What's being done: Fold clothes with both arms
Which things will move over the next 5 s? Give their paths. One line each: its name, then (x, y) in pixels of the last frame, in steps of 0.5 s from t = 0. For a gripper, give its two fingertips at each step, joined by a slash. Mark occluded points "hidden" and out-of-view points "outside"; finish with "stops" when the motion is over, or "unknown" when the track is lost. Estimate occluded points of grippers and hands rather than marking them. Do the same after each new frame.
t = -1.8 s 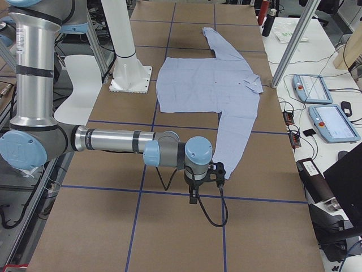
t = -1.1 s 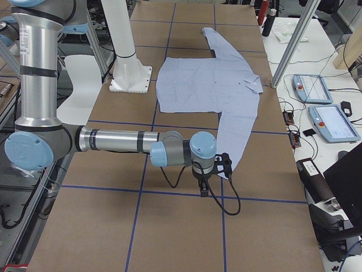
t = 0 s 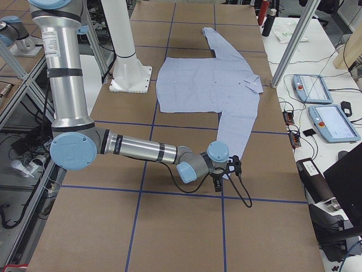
light blue long-sleeved shirt: (214, 91) (214, 91) (214, 91) (214, 91) (214, 91) (214, 91) (214, 90) (214, 88) (213, 87) (213, 84) (212, 82)
robot's right gripper: (214, 170)/(217, 187) (215, 162)/(218, 178) (213, 160)/(216, 176) (213, 161)/(216, 176) (213, 163)/(216, 175) (216, 164)/(217, 170) (220, 164)/(220, 165) (226, 147)/(226, 148) (239, 110)/(239, 111) (246, 72)/(247, 73) (242, 54)/(243, 55)

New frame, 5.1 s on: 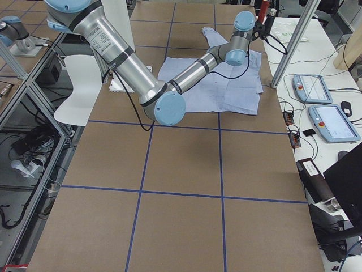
robot's left gripper: outside outside outside outside outside outside outside outside/(219, 2) (213, 11)/(215, 15) (207, 24)/(210, 28) (205, 26)/(208, 30)
robot's right gripper: (241, 52)/(242, 52) (238, 49)/(239, 50) (231, 55)/(231, 56) (227, 61)/(227, 62) (225, 63)/(225, 64) (218, 56)/(221, 62) (216, 53)/(221, 62) (218, 50)/(222, 60) (217, 54)/(220, 63) (217, 65)/(221, 75) (218, 71)/(222, 81)

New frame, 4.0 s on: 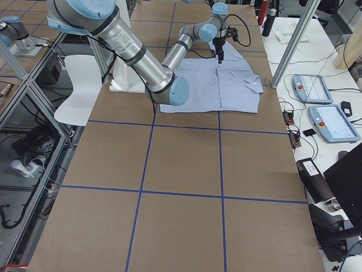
robot's left gripper: (213, 12)/(215, 16) (207, 24)/(210, 28) (205, 26)/(208, 30) (205, 26)/(207, 30) (204, 28)/(206, 32) (204, 29)/(206, 32) (205, 30)/(206, 32) (205, 31)/(206, 31) (205, 29)/(205, 29) (209, 20)/(209, 20) (215, 12)/(215, 12)
robot's right gripper: (217, 54)/(220, 64) (217, 66)/(221, 75) (218, 71)/(222, 81) (217, 71)/(222, 81) (217, 71)/(222, 81) (217, 71)/(222, 81) (217, 71)/(222, 81) (218, 71)/(222, 81) (218, 77)/(222, 87) (219, 87)/(222, 97) (219, 102)/(223, 113)

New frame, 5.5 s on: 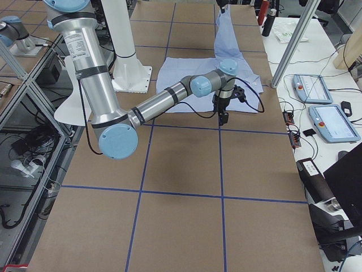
light blue long-sleeved shirt: (210, 78) (210, 80) (210, 81) (209, 82) (209, 83) (208, 84) stops
robot's left gripper: (223, 14)/(223, 14) (229, 20)/(229, 20) (230, 28)/(231, 28) (228, 33)/(228, 33) (224, 37)/(225, 37) (224, 50)/(224, 50) (219, 62)/(219, 63) (215, 68)/(215, 68) (213, 70)/(213, 70) (216, 71)/(216, 71) (216, 73)/(216, 73)

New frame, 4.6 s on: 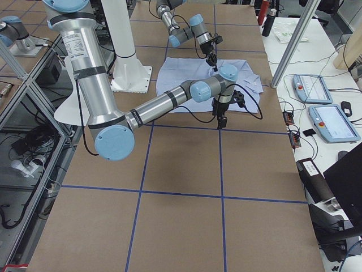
robot's left gripper: (217, 71)/(216, 72) (216, 74)/(215, 74) (211, 77)/(211, 77) (209, 78)/(208, 79) (209, 78)/(205, 80) (211, 73)/(203, 78) (213, 59)/(206, 64) (209, 46)/(203, 50) (205, 41)/(199, 46) stops
robot's right gripper: (214, 116)/(219, 128) (214, 115)/(219, 128) (214, 115)/(218, 128) (213, 115)/(218, 128) (213, 115)/(218, 128) (214, 112)/(217, 125) (205, 112)/(207, 126) (192, 106)/(192, 119) (177, 101)/(176, 113) (168, 100)/(167, 111) (166, 102)/(165, 112)

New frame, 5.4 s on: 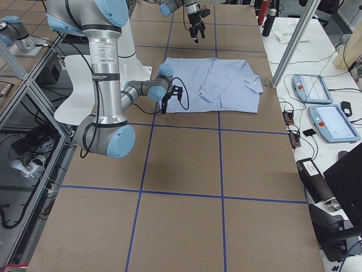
robot's right gripper: (165, 104)/(164, 113) (164, 105)/(163, 113) (162, 106)/(162, 113) (162, 107)/(161, 113) (162, 108)/(161, 111) (161, 109)/(161, 111) (161, 109)/(161, 112) (161, 110)/(161, 113) (161, 111)/(161, 113) (161, 111)/(161, 111) (161, 107)/(161, 107)

